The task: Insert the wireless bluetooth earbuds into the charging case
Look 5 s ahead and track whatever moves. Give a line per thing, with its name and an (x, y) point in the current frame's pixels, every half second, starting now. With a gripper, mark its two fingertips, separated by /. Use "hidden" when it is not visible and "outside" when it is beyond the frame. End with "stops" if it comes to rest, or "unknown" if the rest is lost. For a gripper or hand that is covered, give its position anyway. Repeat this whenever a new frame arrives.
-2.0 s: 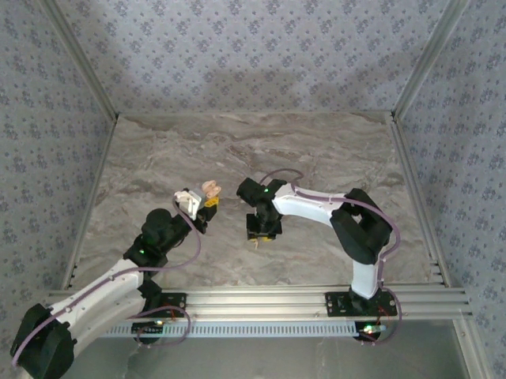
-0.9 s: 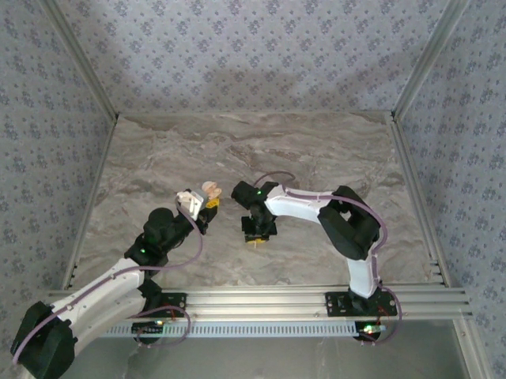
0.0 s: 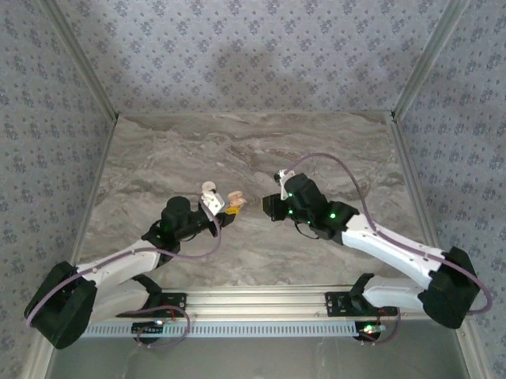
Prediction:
pink charging case: (236, 199) (248, 194) (250, 191) (250, 188) stops
robot's left gripper: (235, 203)/(238, 208) (249, 198)/(252, 203) (250, 195)/(253, 200) stops
robot's right gripper: (264, 201)/(268, 200) (254, 195)/(258, 192) (247, 190)/(251, 187) (246, 188)/(250, 186) (246, 188)/(250, 185) (246, 190)/(250, 187) (246, 192)/(250, 188) (245, 193)/(250, 188) (245, 191)/(250, 186) (245, 191)/(252, 185) (246, 190)/(254, 184)

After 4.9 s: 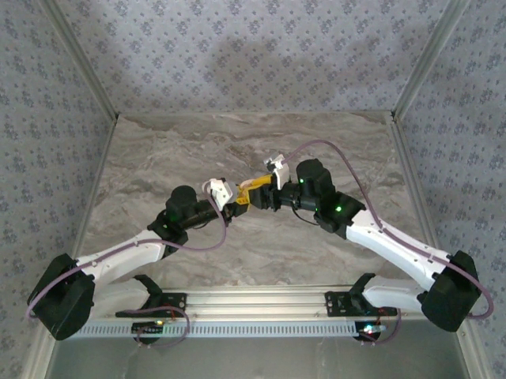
pink charging case: (247, 187) (247, 186) (248, 185) (248, 185) (247, 185) (246, 185) (246, 185) (246, 185) (250, 190) (256, 199) (259, 205)
pink earbud: hidden hidden (245, 190) (245, 190) (244, 190) (243, 190) (243, 190) (243, 191) (247, 195) (251, 203) (254, 208)
robot's left gripper: (250, 192)/(253, 197) (249, 190)/(252, 196) (248, 189)/(251, 195) (248, 189)/(251, 195) (248, 189)/(251, 195) (247, 190)/(250, 195) (245, 189)/(248, 195) (246, 190)/(249, 195) (249, 194)/(252, 200) (256, 203)/(257, 209) (257, 208)/(258, 214)
robot's right gripper: (246, 191)/(253, 184) (248, 186)/(255, 179) (256, 190)/(261, 186) (253, 193)/(256, 192) (251, 192)/(253, 191) (249, 191)/(252, 190) (248, 189)/(251, 188) (247, 189)/(249, 188) (265, 183)/(272, 179) (274, 204)/(281, 183) (273, 220)/(272, 193)

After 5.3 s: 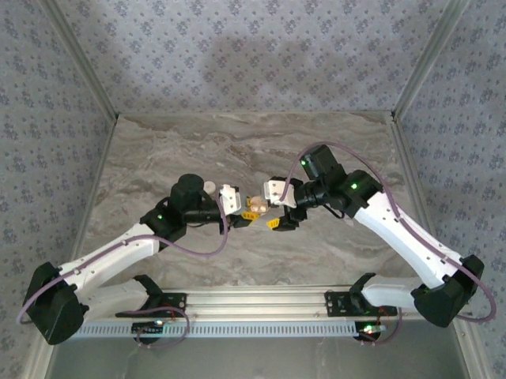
pink charging case: (259, 205) (259, 207) (260, 209) (260, 209) (259, 210) (259, 211) (265, 212) (276, 216) (284, 218) (284, 215) (284, 212)
robot's left gripper: (258, 208)/(259, 215) (258, 209)/(259, 215) (259, 209)/(259, 215) (259, 209)/(259, 216) (259, 210)/(259, 216) (259, 210)/(260, 216) (258, 206)/(260, 219) (241, 198)/(251, 215) (205, 195)/(226, 199) (198, 195)/(220, 197) (197, 196)/(219, 198)
robot's right gripper: (268, 223)/(265, 196) (265, 223)/(262, 202) (273, 219)/(272, 201) (266, 215)/(265, 201) (263, 215)/(262, 206) (263, 217)/(261, 207) (266, 216)/(265, 210) (283, 220)/(283, 215) (287, 216)/(287, 212) stops

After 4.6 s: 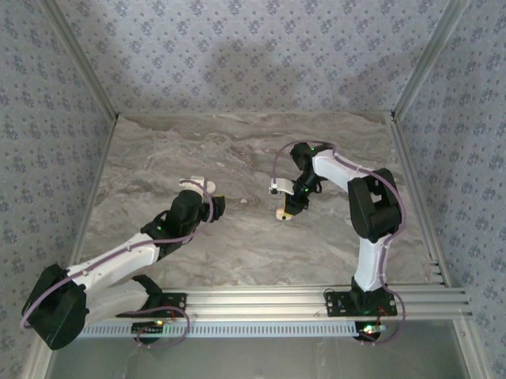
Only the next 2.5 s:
robot's left gripper: (198, 195)/(219, 196) (197, 195)/(219, 197) (192, 191)/(214, 192) (134, 181)/(164, 174) (136, 194)/(164, 189) (139, 186)/(165, 182)
robot's right gripper: (286, 214)/(286, 210) (286, 215)/(286, 209) (286, 209)/(287, 201) (299, 191)/(312, 172) (328, 195)/(353, 190) (327, 187)/(353, 183)

